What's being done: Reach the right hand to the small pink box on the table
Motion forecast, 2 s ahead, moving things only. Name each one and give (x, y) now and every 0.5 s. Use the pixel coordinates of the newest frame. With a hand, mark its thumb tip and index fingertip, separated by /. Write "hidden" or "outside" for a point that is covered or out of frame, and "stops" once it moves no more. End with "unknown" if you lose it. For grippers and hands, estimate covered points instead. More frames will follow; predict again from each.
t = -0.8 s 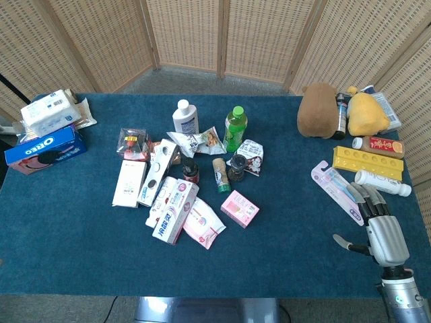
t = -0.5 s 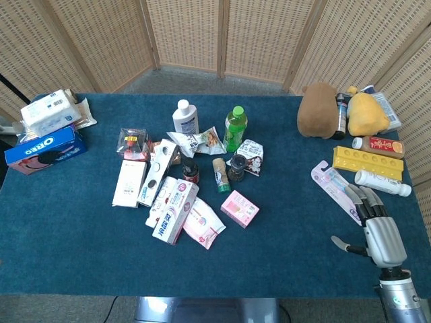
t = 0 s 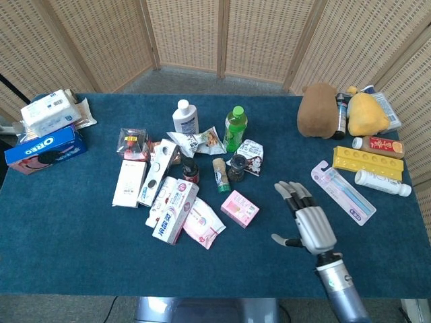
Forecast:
five-fingered robot hand: (272, 236)/(275, 185) (246, 232)/(247, 185) (230, 229)/(231, 184) (236, 227)/(233, 191) (242, 227)/(234, 202)

